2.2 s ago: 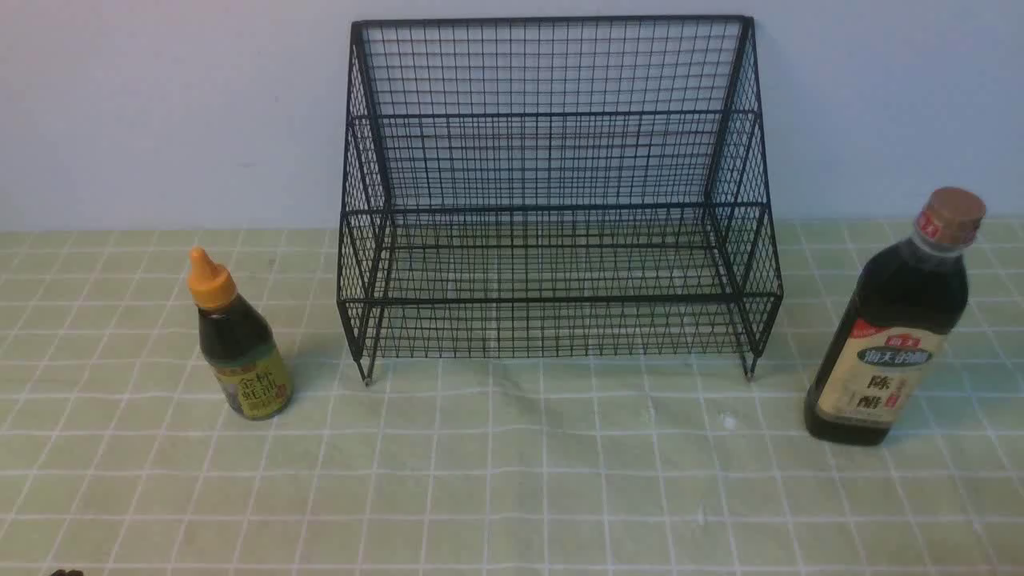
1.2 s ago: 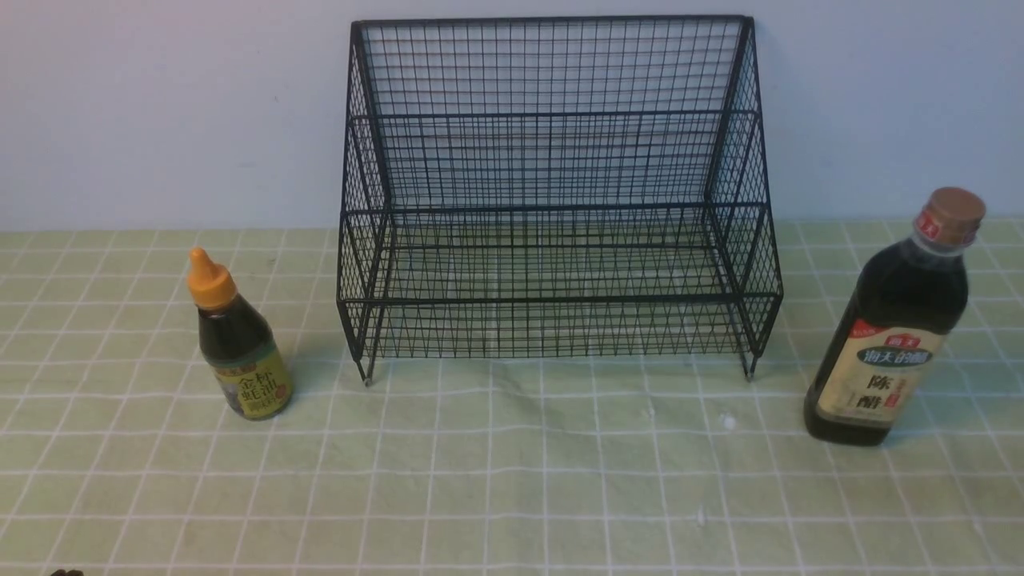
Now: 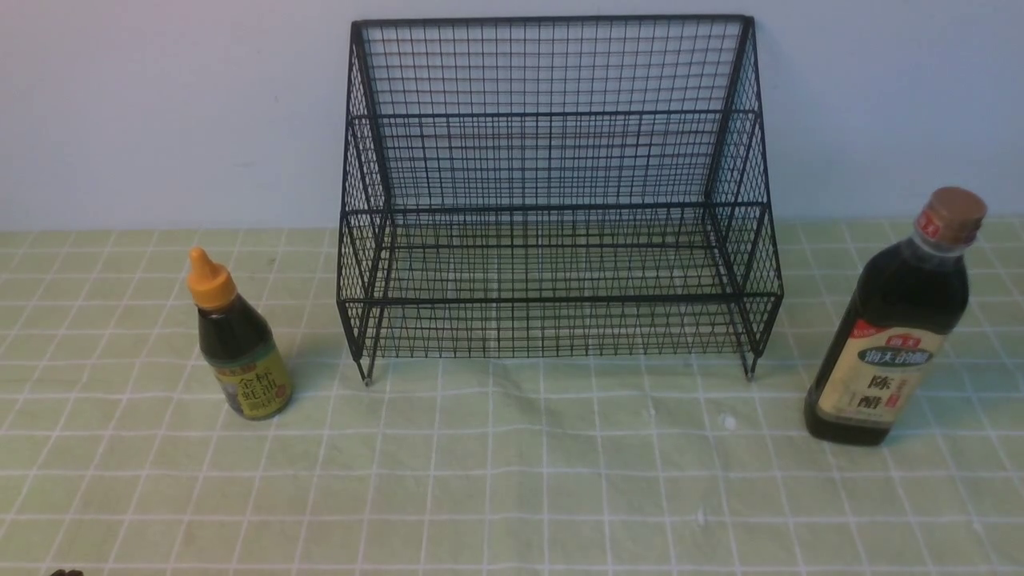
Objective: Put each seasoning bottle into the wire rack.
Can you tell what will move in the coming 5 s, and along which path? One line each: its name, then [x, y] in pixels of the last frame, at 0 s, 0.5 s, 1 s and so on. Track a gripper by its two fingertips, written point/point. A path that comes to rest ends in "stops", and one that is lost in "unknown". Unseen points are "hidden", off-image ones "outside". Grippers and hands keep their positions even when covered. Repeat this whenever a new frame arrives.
large dark vinegar bottle: [893, 322] [893, 322] [897, 327] [905, 269] [887, 177] [784, 138] [758, 173] [738, 214] [729, 216] stops
robot's right gripper: outside [932, 173]/[993, 171] [889, 237]/[953, 236] [943, 207]/[997, 203] outside outside [760, 58]/[798, 57] [714, 118]/[754, 111] outside outside outside

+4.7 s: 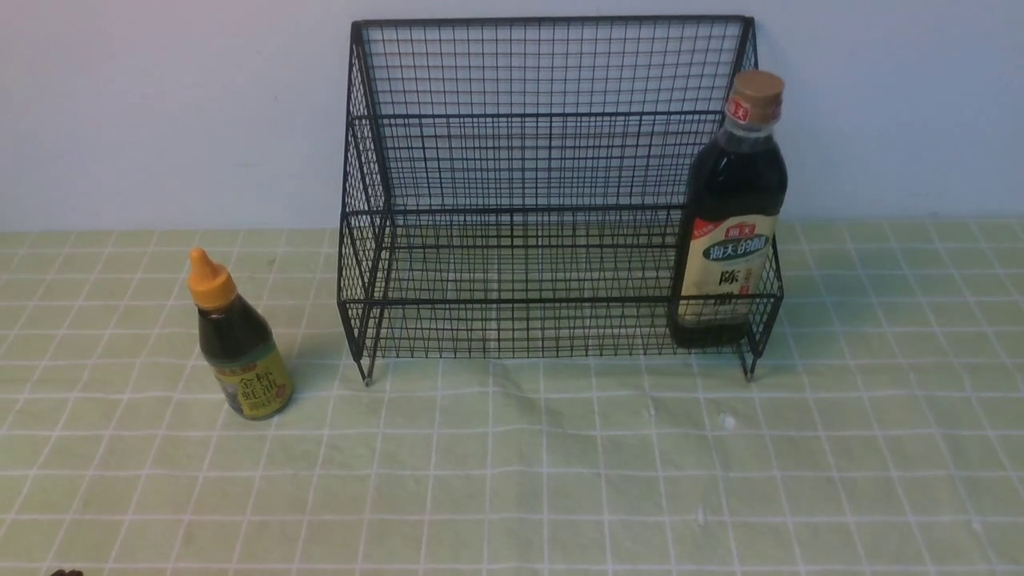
small orange-capped sauce bottle: [238, 341] [238, 341] [238, 341] [238, 341] [238, 341] [238, 341] [238, 341] [238, 341] [238, 341] [235, 339] [211, 200]
robot's left gripper: outside outside outside outside outside outside outside [37, 182]/[76, 178] [170, 250]/[234, 248] [206, 281]/[241, 279] [183, 124]/[226, 128]

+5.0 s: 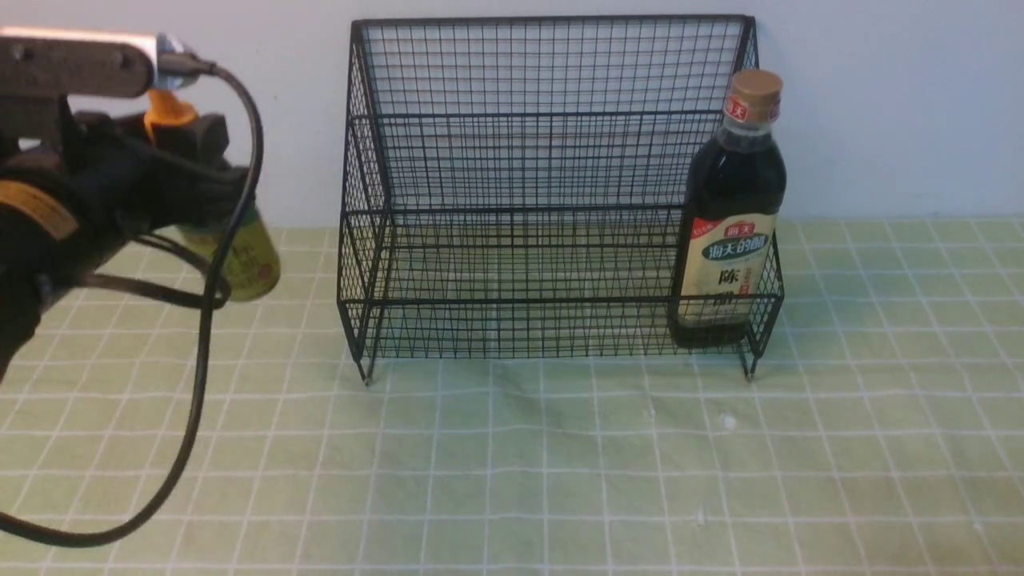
small orange-capped sauce bottle: [211, 200] [389, 158] [405, 225] [415, 266] stops
robot's left gripper: [183, 124]/[226, 128] [377, 90]/[415, 98] [409, 190]/[442, 196] [371, 181]/[428, 192] [204, 183]/[206, 184] [24, 261]/[24, 261] [16, 363]/[16, 363] [72, 574]/[72, 574] outside stops

